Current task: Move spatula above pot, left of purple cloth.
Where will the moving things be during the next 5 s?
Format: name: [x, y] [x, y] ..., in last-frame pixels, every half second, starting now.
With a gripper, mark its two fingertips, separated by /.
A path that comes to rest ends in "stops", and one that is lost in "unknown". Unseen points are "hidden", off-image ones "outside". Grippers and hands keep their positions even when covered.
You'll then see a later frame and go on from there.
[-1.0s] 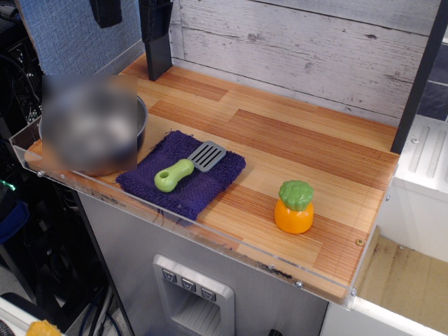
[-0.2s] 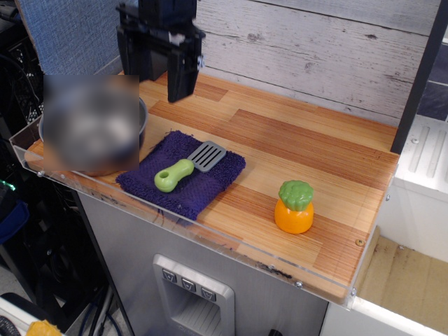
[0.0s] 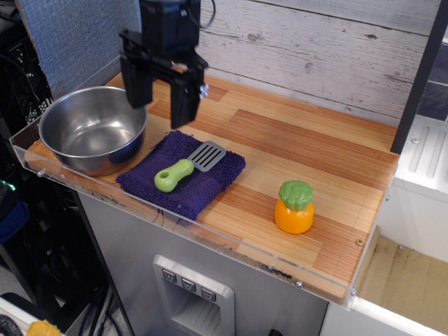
green-handled gray spatula: [190, 165] [190, 165] [190, 165] [189, 165] [190, 164] [181, 138] [165, 98] [148, 58] [155, 72] [163, 86] [172, 100]
black robot gripper: [140, 105]/[182, 126] [149, 136]/[189, 160] [155, 158]/[194, 182] [161, 174]/[190, 192] [167, 177]/[187, 190] [159, 151]/[178, 163] [142, 110]/[161, 121] [125, 68]/[143, 78] [134, 83]/[152, 93] [143, 92]/[164, 102] [153, 102]/[176, 111]

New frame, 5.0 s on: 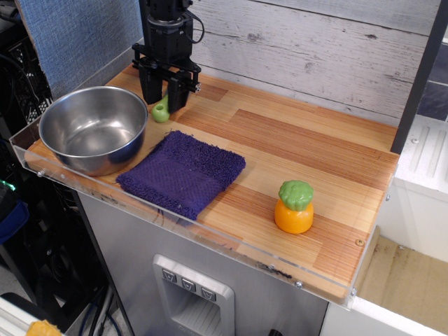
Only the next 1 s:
black robot gripper: [153, 102]/[176, 111] [145, 64]/[181, 77] [148, 18]/[192, 25]

